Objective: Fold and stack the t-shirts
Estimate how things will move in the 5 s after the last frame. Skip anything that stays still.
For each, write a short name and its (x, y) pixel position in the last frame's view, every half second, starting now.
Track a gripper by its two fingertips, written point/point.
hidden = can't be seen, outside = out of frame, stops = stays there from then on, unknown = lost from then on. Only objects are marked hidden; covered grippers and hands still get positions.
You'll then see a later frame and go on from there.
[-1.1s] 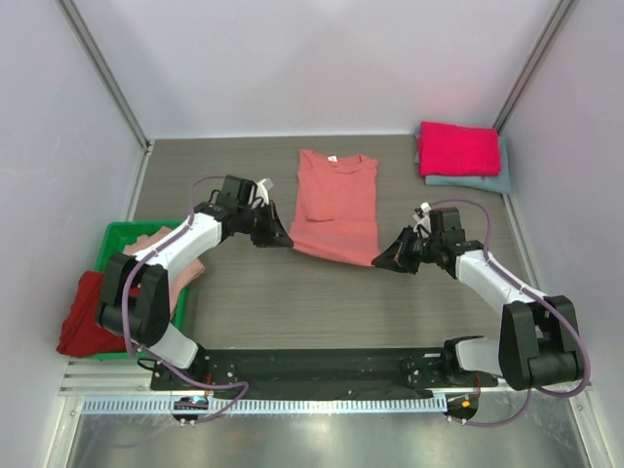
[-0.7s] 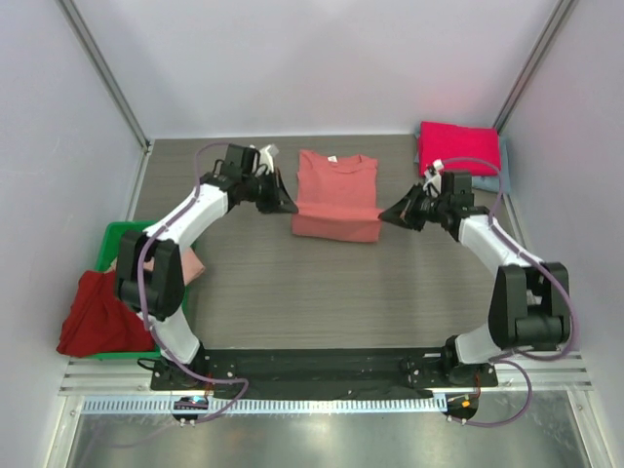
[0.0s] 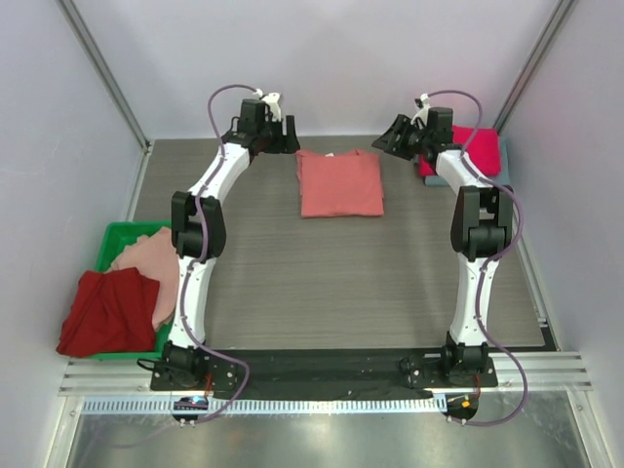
salmon pink t-shirt: (340, 184) (340, 184) (340, 184) (340, 184) (352, 178) (383, 159) (409, 149) (442, 139) (458, 139) (459, 141) (461, 143)
robot's left gripper: (279, 145)/(299, 146) (303, 172)/(313, 169) (312, 200)/(321, 196) (315, 206)/(323, 203) (314, 206)/(322, 203) (311, 206)/(320, 204) (314, 208)/(324, 206) (318, 210)/(328, 209) (319, 211)/(329, 211) (319, 212)/(329, 212) (307, 204)/(323, 208)
robot's right gripper: (373, 145)/(384, 150) (385, 163)/(399, 167) (373, 177)/(383, 184) (359, 179)/(366, 186) (361, 184)/(362, 185) (391, 150)/(393, 150) (421, 137)/(423, 136) (455, 121)/(457, 121) (476, 129)/(479, 129) (483, 131)/(486, 131) (479, 129)/(512, 127)

